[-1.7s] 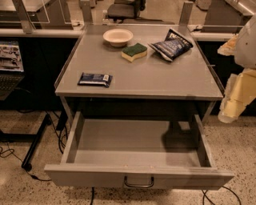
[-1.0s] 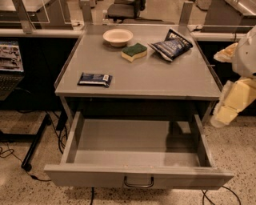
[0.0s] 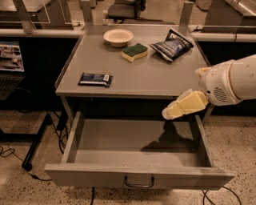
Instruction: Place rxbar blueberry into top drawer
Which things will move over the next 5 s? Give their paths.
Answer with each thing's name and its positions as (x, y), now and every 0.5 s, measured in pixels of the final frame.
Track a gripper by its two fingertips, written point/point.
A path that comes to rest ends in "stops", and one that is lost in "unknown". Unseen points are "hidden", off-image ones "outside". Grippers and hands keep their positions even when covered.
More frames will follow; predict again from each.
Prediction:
robot gripper: (165, 115)/(196, 72) (158, 117)/(187, 76) (142, 113)/(169, 75) (126, 106)/(150, 70) (115, 99)/(138, 61) (111, 97)/(135, 62) (105, 96)/(128, 63) (98, 94)/(120, 63) (92, 94)/(112, 60) (92, 94)/(111, 58) (92, 95)/(110, 58)

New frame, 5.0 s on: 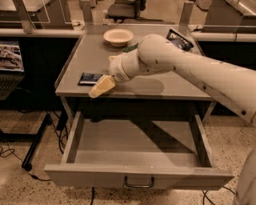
dark blue rxbar blueberry bar: (95, 80) (95, 80) (94, 81) (93, 83) (92, 84) (92, 82) (93, 79) (93, 78) (95, 90) (99, 102) (108, 112)
robot gripper: (92, 95)/(110, 58) (91, 94)/(107, 61) (91, 93)/(104, 65) (91, 93)/(99, 71) (90, 93)/(95, 76) (91, 89)/(96, 73) (91, 84)/(96, 70) (91, 84)/(96, 69) (93, 96)/(99, 81) (97, 109)/(104, 94) (106, 119)/(114, 104)

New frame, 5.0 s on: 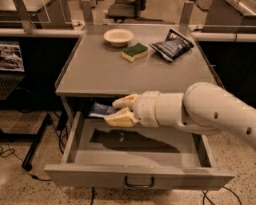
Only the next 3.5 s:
dark blue rxbar blueberry bar: (108, 112) (115, 116) (121, 120) (128, 124) (133, 130) (136, 134) stops
robot gripper: (106, 119)/(114, 104) (112, 122)/(120, 108) (119, 125)/(127, 113) (125, 129)/(133, 118) (130, 136)/(139, 125) (133, 140)/(142, 130) stops

